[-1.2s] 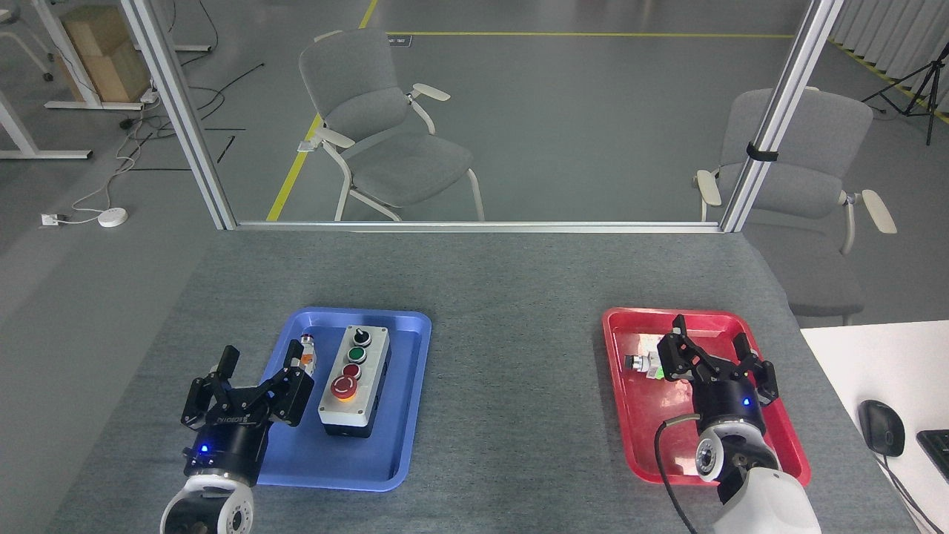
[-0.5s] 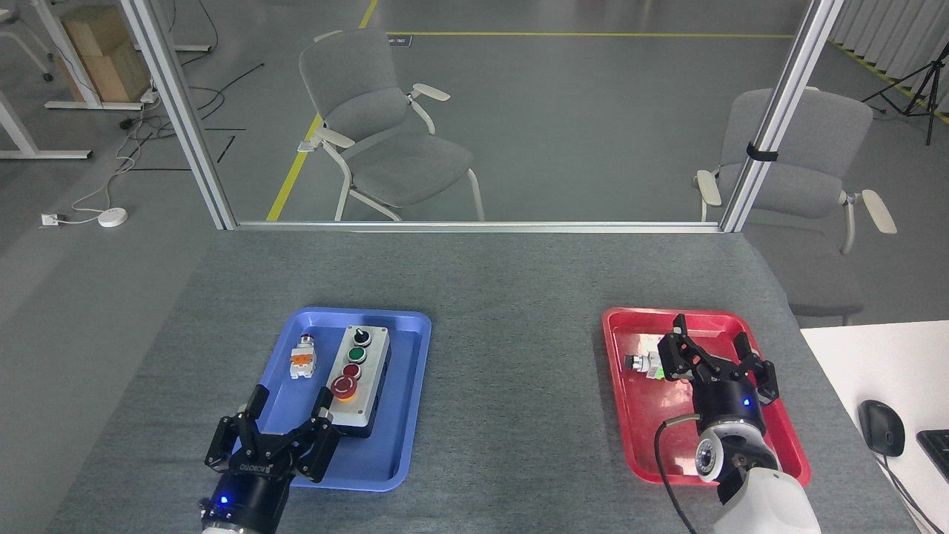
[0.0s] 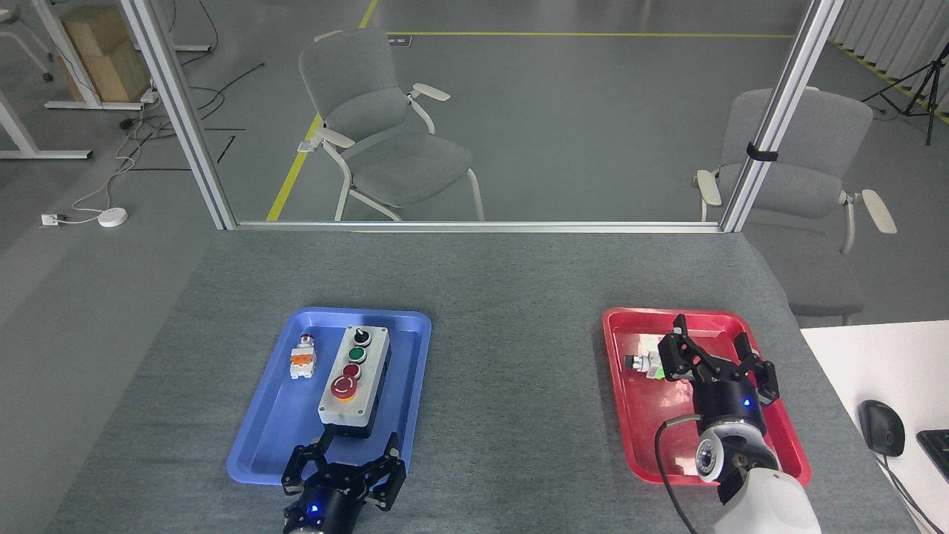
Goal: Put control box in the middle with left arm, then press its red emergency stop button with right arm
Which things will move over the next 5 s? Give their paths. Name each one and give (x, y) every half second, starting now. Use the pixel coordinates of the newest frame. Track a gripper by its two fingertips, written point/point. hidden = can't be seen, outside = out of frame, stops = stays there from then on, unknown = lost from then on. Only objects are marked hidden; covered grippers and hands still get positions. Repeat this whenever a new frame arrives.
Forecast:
grey control box with buttons: (356, 381) (356, 381) (356, 381) (358, 378) (358, 356) (423, 356) (508, 376) (536, 394) (530, 407) (521, 410) (517, 412)
robot's left gripper: (333, 426)/(390, 432) (314, 423)/(370, 424) (313, 410)/(368, 409) (322, 398)/(375, 396) (355, 383)/(355, 383) (414, 368)/(414, 368) (511, 396)/(511, 396) (526, 409)/(526, 409) (506, 416)/(528, 427) (480, 416)/(530, 439) (432, 423)/(484, 449)
robot's right gripper: (736, 335)/(680, 320) (736, 334)/(680, 319) (735, 335)/(679, 319) (735, 335)/(679, 320) (735, 334)/(679, 319) (736, 329)/(680, 314) (736, 328)/(680, 313) (750, 316)/(692, 300) (751, 317)/(693, 301) (742, 327)/(685, 313) (714, 316)/(699, 313)

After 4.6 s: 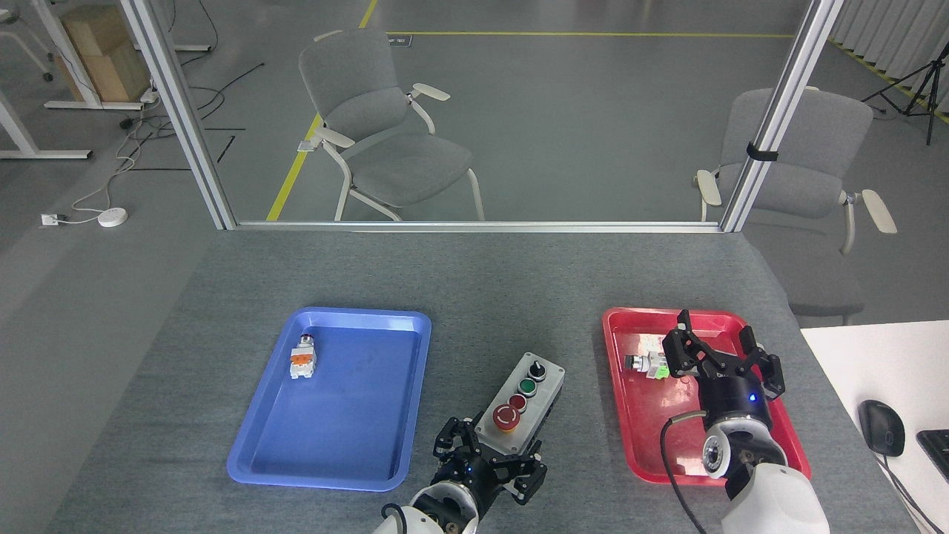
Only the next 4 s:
robot's left gripper: (483, 416)/(534, 439) (393, 419)/(445, 444) (242, 355)/(298, 353) (221, 347)/(278, 341) (222, 343)/(279, 337) (236, 355)/(292, 350) (255, 383)/(310, 378) stops
robot's right gripper: (741, 328)/(684, 314) (688, 310)/(688, 310) (547, 314)/(547, 314) (493, 369)/(493, 369) (495, 393)/(495, 393) (492, 402)/(492, 402) (614, 292)/(563, 291) (687, 330)/(633, 319) (690, 382)/(632, 374)

